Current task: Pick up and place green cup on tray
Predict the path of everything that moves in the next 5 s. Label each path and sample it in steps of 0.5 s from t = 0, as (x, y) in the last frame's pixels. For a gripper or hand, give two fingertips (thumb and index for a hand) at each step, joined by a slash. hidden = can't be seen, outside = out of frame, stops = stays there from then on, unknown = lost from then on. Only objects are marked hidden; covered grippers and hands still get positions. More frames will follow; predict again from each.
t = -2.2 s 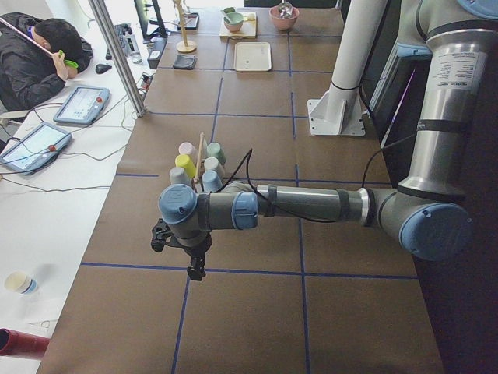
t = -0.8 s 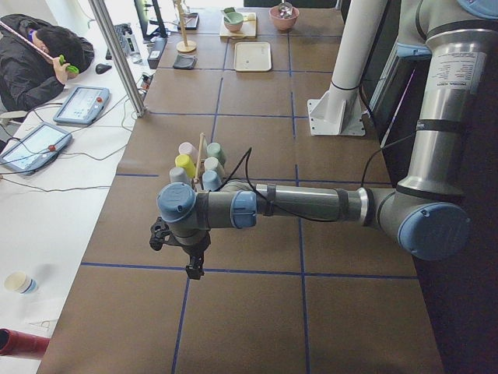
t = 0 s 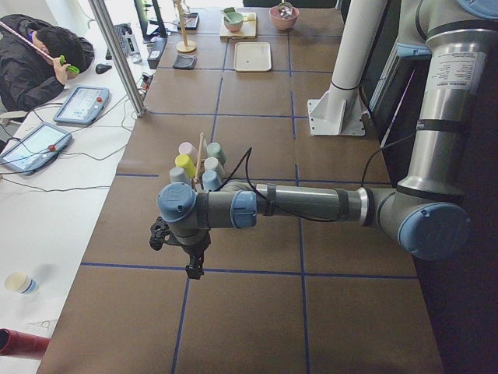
robot's right gripper: (244, 5)/outside (243, 12)/(244, 6) (248, 26)/(249, 20) (252, 38)/(253, 31) (255, 43)/(256, 36) (256, 44)/(257, 37) (257, 45)/(257, 39) (257, 45)/(258, 40) (257, 44)/(257, 43) (256, 43)/(256, 43) (253, 33)/(253, 33)

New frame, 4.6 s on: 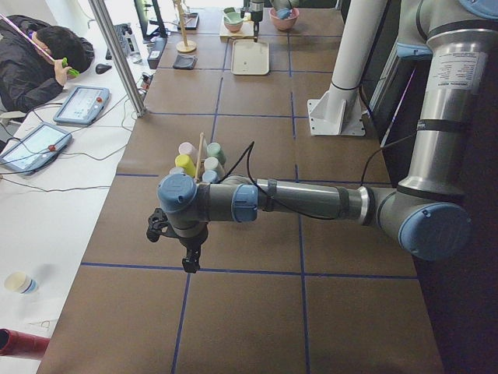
cream rectangular tray: (250, 58) (243, 51) (237, 44) (229, 57) (237, 79) (246, 102) (249, 113) stops
robot's left gripper: (197, 267)/(205, 239) (196, 266)/(203, 238) (196, 266)/(203, 238) (196, 267)/(203, 238) (196, 267)/(204, 239) (197, 267)/(204, 239) (197, 267)/(204, 239) (195, 265)/(202, 237) (181, 238)/(192, 212) (184, 186)/(201, 166) (205, 159)/(224, 149)
robot's right gripper: (256, 42)/(256, 42) (253, 31)/(253, 31) (245, 30)/(245, 30) (240, 47)/(240, 47) (250, 78)/(251, 77) (257, 90)/(257, 90) (258, 93)/(258, 92) (257, 93)/(257, 90) (250, 78)/(252, 75) (242, 61)/(246, 56) (238, 48)/(240, 40)

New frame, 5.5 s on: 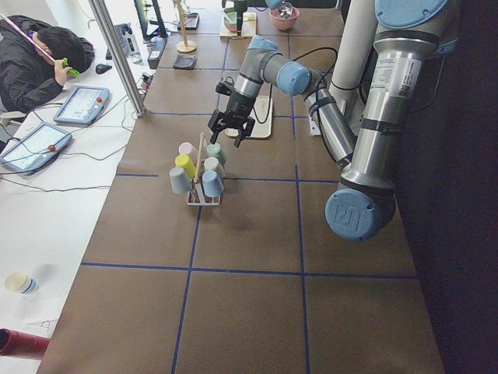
robot's left gripper: (213, 146)/(235, 148) (212, 124)/(235, 136) (222, 119)/(240, 134) (223, 123)/(237, 137) (225, 129)/(238, 141) (225, 137)/(237, 148) (222, 141)/(232, 152) (215, 145)/(226, 156) (212, 148)/(223, 160) (210, 151)/(221, 162) (209, 152)/(220, 162)

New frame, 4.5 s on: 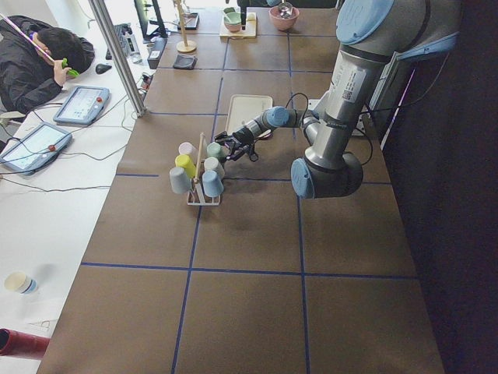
pale green cup: (216, 153) (216, 153) (215, 153) (214, 152) (213, 149) (211, 146) (210, 141) (209, 132) (212, 122) (217, 111) (222, 102)
robot's left gripper: (210, 151)/(221, 162) (210, 152)/(220, 162) (209, 152)/(218, 162) (208, 152)/(216, 160) (207, 149)/(214, 158) (206, 144)/(213, 153) (205, 140)/(212, 149) (204, 129)/(211, 138) (199, 111)/(207, 122) (204, 99)/(213, 113) (213, 102)/(224, 114)

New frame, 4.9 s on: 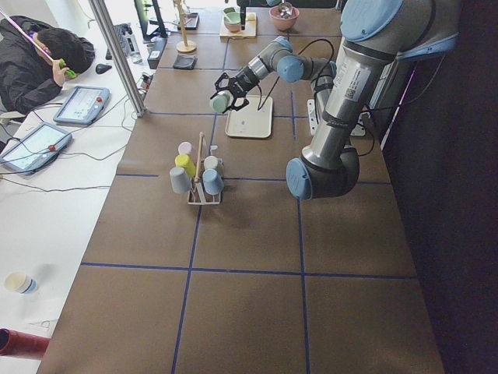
pale green cup: (220, 102) (227, 102) (234, 102) (240, 98) (244, 91) (248, 83) (247, 84) (243, 89) (241, 94) (241, 98) (241, 100)
long stick with green handle: (35, 44) (35, 43) (35, 43) (35, 43) (35, 42) (34, 41) (34, 41) (35, 41) (37, 40) (41, 39) (53, 35)
robot's left gripper: (211, 101)/(221, 114) (221, 105)/(233, 114) (229, 103)/(239, 109) (233, 96)/(243, 99) (240, 90)/(249, 89) (243, 85)/(252, 82) (242, 87)/(252, 84) (238, 90)/(247, 87) (235, 100)/(245, 97) stops

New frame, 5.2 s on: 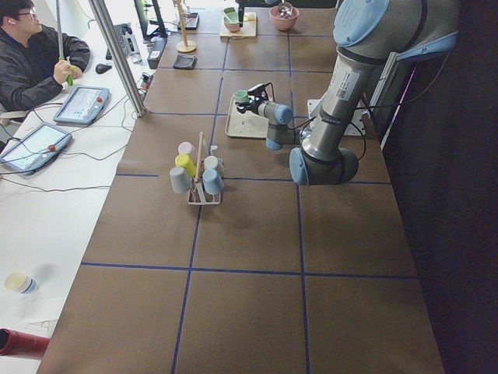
long stick with green handle: (59, 33) (65, 29) (68, 29) (72, 30) (74, 31) stops
hand on the right: (72, 67)/(69, 71) (77, 62)/(73, 66) (78, 61)/(76, 66) (79, 61)/(78, 67) (80, 61)/(80, 68) stops
robot's left gripper: (237, 104)/(246, 98) (235, 106)/(246, 100) (234, 106)/(248, 99) (234, 92)/(248, 85) (229, 78)/(242, 72) (206, 80)/(221, 73) (179, 100)/(193, 87) (169, 148)/(180, 128) (171, 210)/(184, 187) (202, 267)/(212, 240) (218, 280)/(225, 252)
robot's right gripper: (241, 27)/(242, 19) (241, 27)/(242, 19) (241, 27)/(242, 19) (241, 27)/(242, 19) (241, 27)/(242, 19) (241, 26)/(241, 18) (240, 24)/(241, 17) (239, 22)/(240, 14) (239, 11)/(239, 4) (246, 5)/outside (247, 4)/outside

